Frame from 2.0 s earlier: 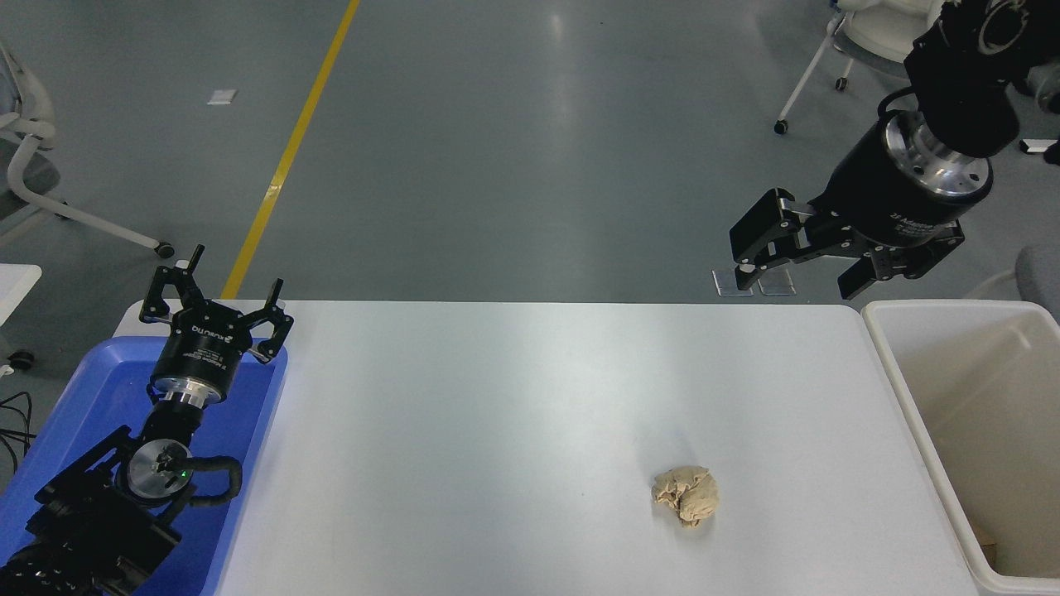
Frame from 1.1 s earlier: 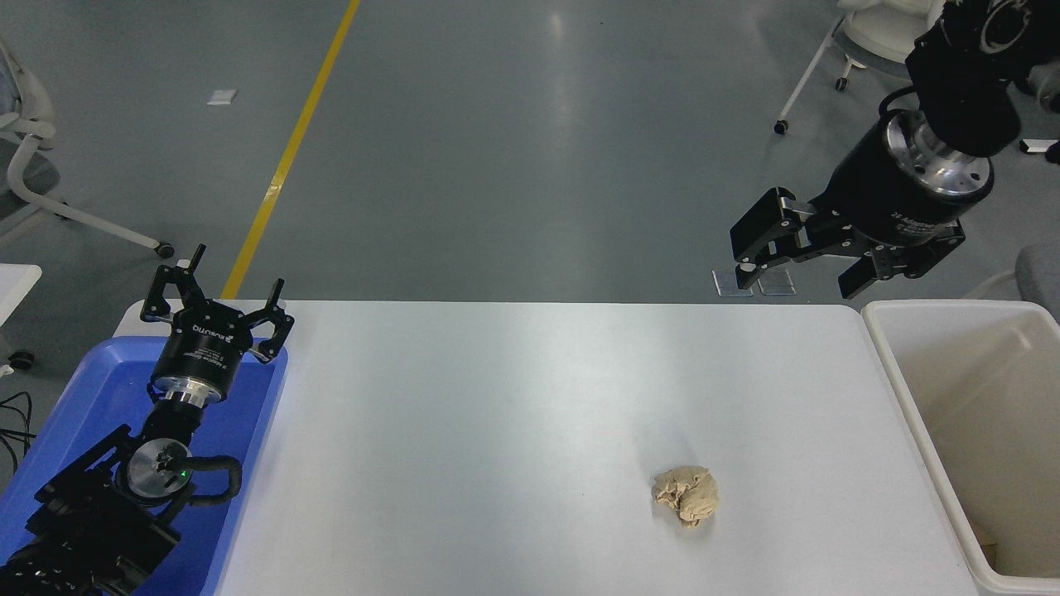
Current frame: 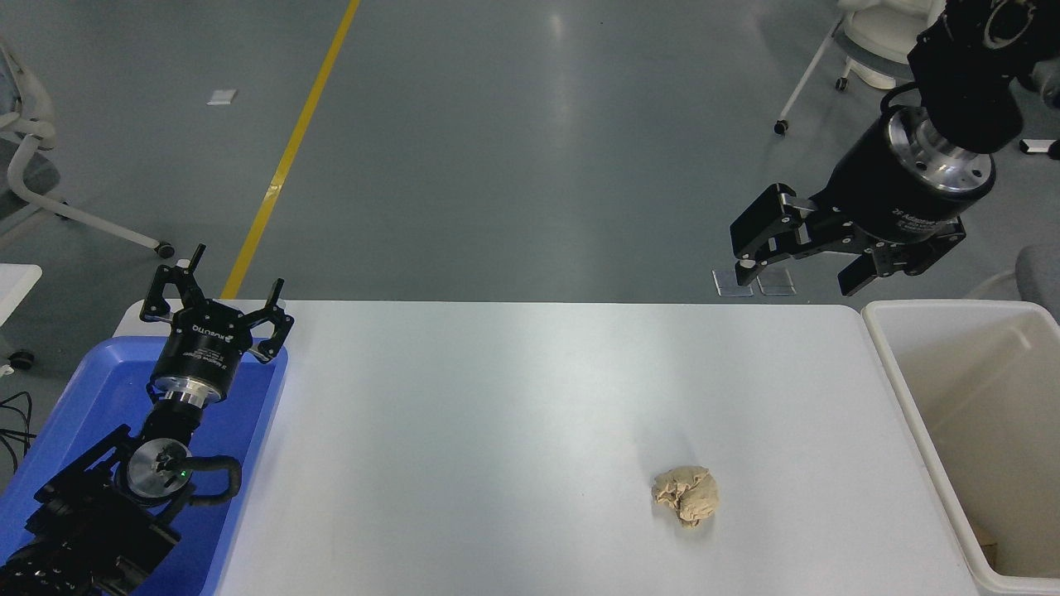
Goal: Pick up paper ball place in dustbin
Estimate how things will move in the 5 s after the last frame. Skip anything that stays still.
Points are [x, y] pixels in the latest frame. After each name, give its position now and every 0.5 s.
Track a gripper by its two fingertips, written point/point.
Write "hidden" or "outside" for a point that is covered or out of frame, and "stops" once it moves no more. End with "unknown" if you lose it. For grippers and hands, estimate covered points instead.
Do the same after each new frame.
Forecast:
crumpled brown paper ball: [687, 495] [687, 495] [687, 495] [687, 495] [687, 495] [687, 495] [691, 496] [697, 496] [701, 493] [713, 490] [720, 471]
robot's right gripper: [749, 276]/[845, 286] [758, 283]/[854, 294] [759, 305]/[844, 320] [688, 432]/[761, 424] [655, 465]/[722, 455] [659, 472]/[723, 464] [673, 490]/[736, 478] [679, 498]/[723, 491] [703, 497]/[703, 497] [715, 498]/[715, 498] [719, 480]/[719, 480]

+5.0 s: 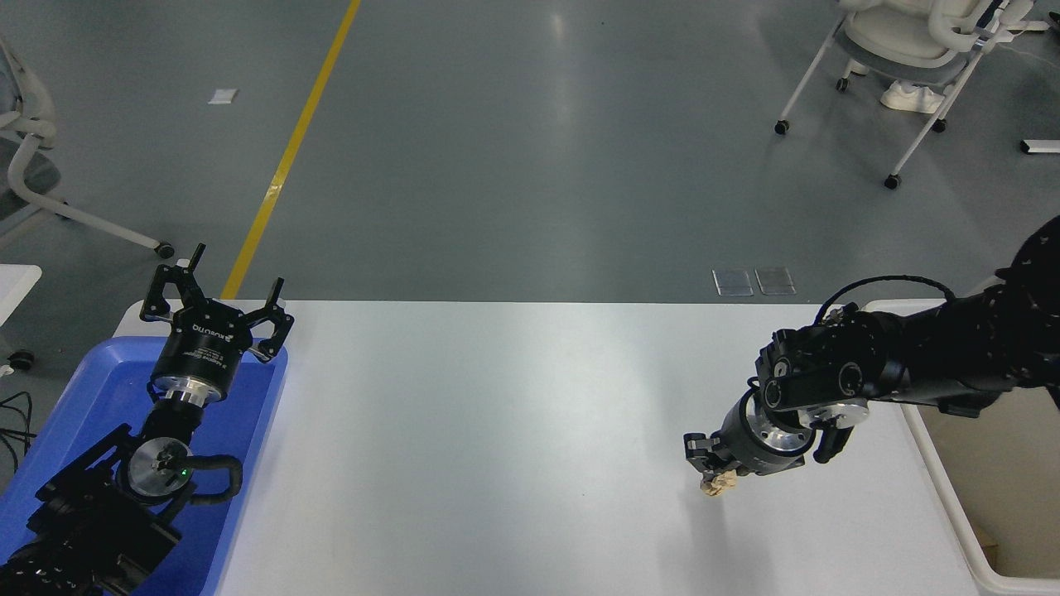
crumpled brown paper ball: [720, 470] [720, 424] [743, 328] [768, 272] [948, 302] [1047, 344] hidden hidden [941, 467] hidden hidden
robot's right gripper: [720, 478]/[720, 478] [728, 428]/[728, 428] [751, 327]/[751, 327] [767, 278]/[767, 278] [966, 307]/[966, 307] outside outside outside outside [1055, 393]/outside [957, 386]/[1034, 430]

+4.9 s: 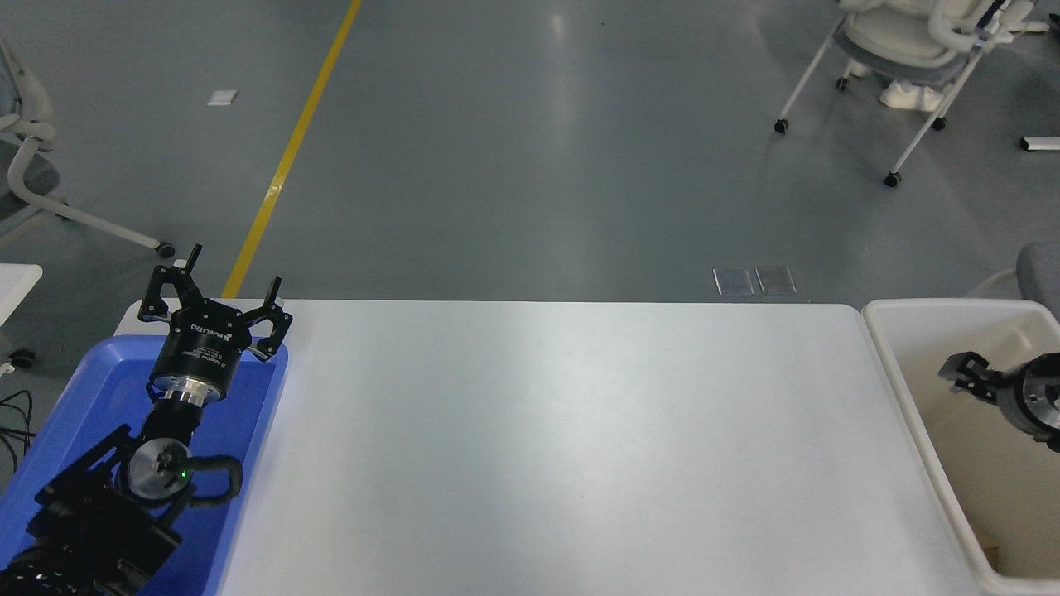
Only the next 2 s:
robot's right gripper: [976, 387]/[1053, 433] [872, 378]/[959, 406] [815, 329]/[908, 339] [786, 298]/[883, 305] [782, 296]/[878, 303]

